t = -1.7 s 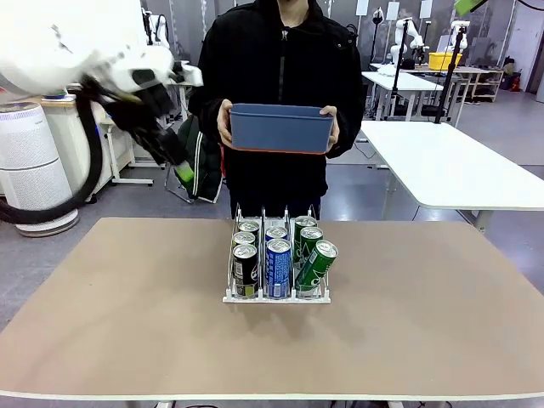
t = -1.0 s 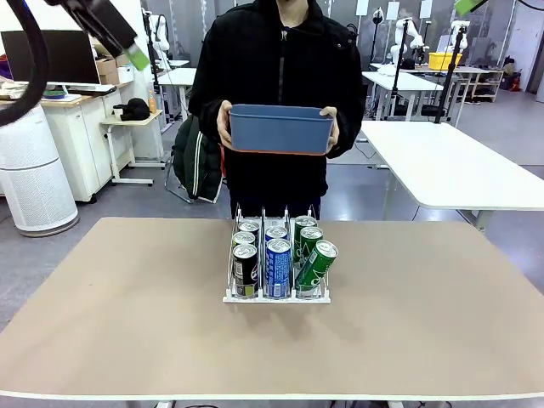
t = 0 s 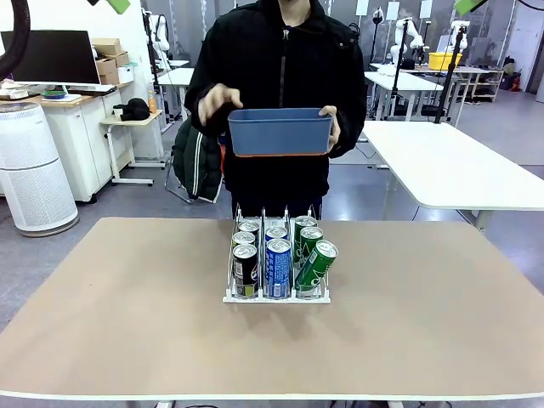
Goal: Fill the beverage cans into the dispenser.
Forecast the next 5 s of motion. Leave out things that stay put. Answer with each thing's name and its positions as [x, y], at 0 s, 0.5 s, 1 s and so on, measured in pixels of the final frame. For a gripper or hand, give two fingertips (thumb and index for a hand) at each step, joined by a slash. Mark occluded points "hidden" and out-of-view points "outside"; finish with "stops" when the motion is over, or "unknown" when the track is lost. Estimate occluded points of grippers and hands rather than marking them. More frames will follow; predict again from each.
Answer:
blue beverage can: hidden hidden [252, 64] [196, 74] [177, 94] [181, 101] [184, 103] [179, 106] stops
blue plastic bin: [280, 132] [282, 130] [284, 129] [279, 122] [273, 121] [275, 124] [276, 128] [277, 130] stops
hand on the left: [241, 106]/[209, 116] [242, 88]/[229, 99] [244, 71]/[249, 81] [216, 76]/[194, 89] [199, 94]/[175, 110] [203, 100]/[179, 117] [207, 103]/[182, 120] [202, 106]/[177, 124] stops
robot's left gripper: [124, 13]/[99, 3] [124, 13]/[99, 3] [124, 13]/[99, 3] [124, 13]/[99, 3] [124, 13]/[99, 3] [124, 13]/[99, 3] [124, 13]/[99, 3] [129, 21]/[105, 11] [149, 45]/[124, 35] [162, 75]/[140, 66] [163, 92]/[141, 84]

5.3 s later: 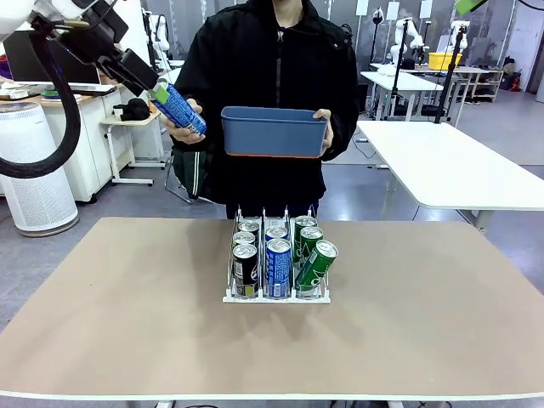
robot's left gripper: [164, 102]/[141, 94] [164, 102]/[140, 96] [171, 104]/[149, 97] [179, 101]/[158, 93] [181, 101]/[161, 93] [180, 103]/[161, 92] [179, 104]/[172, 100] [174, 103]/[174, 103] [176, 107]/[165, 100] stops

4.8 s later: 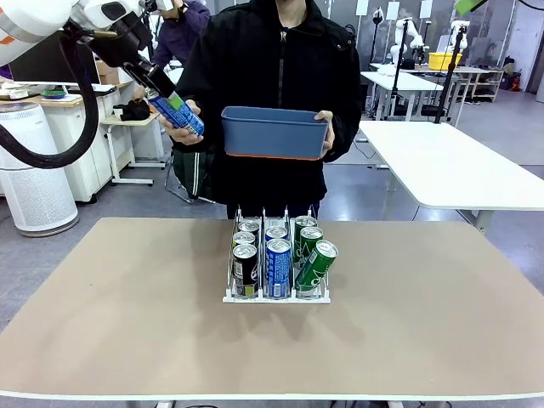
blue beverage can: [175, 110] [175, 111] [174, 113] [174, 113] [174, 113] [179, 122] [192, 145] [206, 168] [213, 182] [220, 189] [256, 223]
hand on the left: [199, 110]/[172, 127] [199, 110]/[172, 127] [197, 99]/[153, 133] [192, 99]/[151, 130] [198, 104]/[178, 136] [215, 107]/[220, 142] [220, 106]/[222, 142] [226, 105]/[225, 143] [231, 106]/[227, 143] [233, 109]/[227, 145] outside
hand on the right: [316, 117]/[325, 146] [316, 116]/[326, 145] [314, 115]/[323, 144] [305, 116]/[314, 144] [304, 115]/[313, 144] [309, 109]/[319, 139] [312, 110]/[322, 139] [315, 111]/[325, 140] stops
robot's left gripper: [178, 107]/[166, 100] [178, 108]/[166, 100] [179, 108]/[166, 101] [179, 108]/[166, 101] [179, 108]/[166, 101] [179, 108]/[166, 101] [189, 121]/[177, 112] [200, 164]/[195, 149] [214, 185]/[214, 168] [215, 187]/[215, 171] [258, 224]/[260, 205]

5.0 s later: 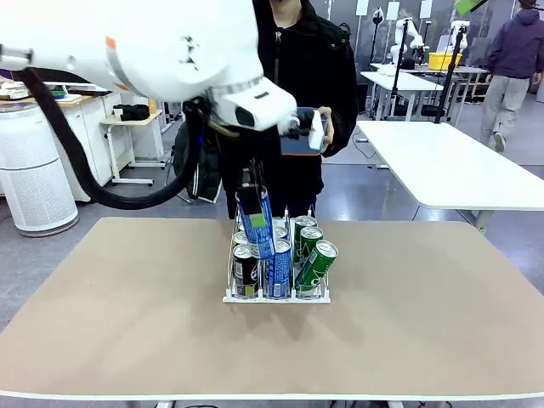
blue beverage can: [256, 223] [269, 232] [278, 240] [279, 246] [280, 252] [279, 253] [278, 255] [277, 257] [278, 262] [279, 267] [278, 269]
blue beverage can: [278, 269] [278, 269] [278, 269] [278, 269] [278, 269] hidden hidden hidden [277, 247] [277, 251] [278, 254]
robot's left gripper: [258, 224]/[260, 205] [271, 235]/[275, 216] [283, 242]/[286, 223] [283, 244]/[285, 225] [283, 256]/[286, 236] [281, 268]/[284, 248] [280, 268]/[281, 249] [276, 261]/[276, 242] [285, 267]/[284, 248] [284, 273]/[283, 255] [282, 273]/[281, 256]

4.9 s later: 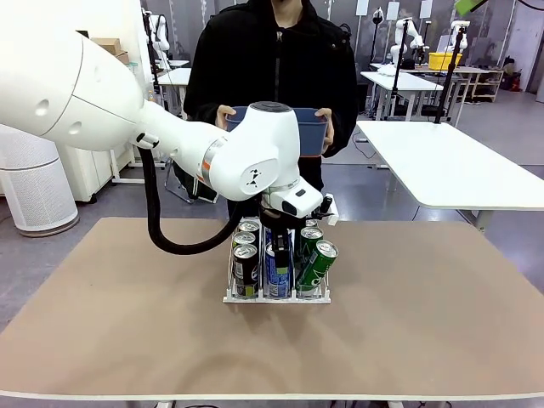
robot's left gripper: [282, 273]/[281, 256] [282, 273]/[281, 251] [286, 253]/[279, 225] [287, 248]/[276, 221] [288, 247]/[277, 220] [288, 247]/[277, 220] [290, 245]/[277, 218] [267, 198]/[254, 178] [195, 143]/[182, 125] [162, 66]/[146, 49] [163, 31]/[144, 13]

